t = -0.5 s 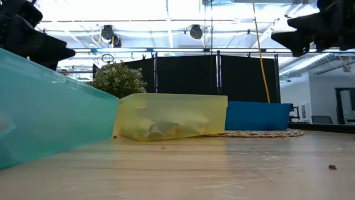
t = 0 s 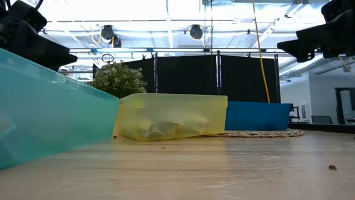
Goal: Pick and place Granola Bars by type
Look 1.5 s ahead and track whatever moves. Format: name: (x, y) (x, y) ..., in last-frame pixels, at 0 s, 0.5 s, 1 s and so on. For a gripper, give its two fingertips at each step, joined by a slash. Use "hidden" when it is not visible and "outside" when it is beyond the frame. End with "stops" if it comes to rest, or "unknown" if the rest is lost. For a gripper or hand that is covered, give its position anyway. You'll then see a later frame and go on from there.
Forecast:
robot's left gripper: (77, 59)/(69, 53) (75, 62)/(67, 56) (73, 65)/(65, 58) (74, 65)/(65, 59)
robot's right gripper: (295, 35)/(278, 46) (318, 35)/(288, 49) (333, 32)/(296, 44) (320, 31)/(288, 43)

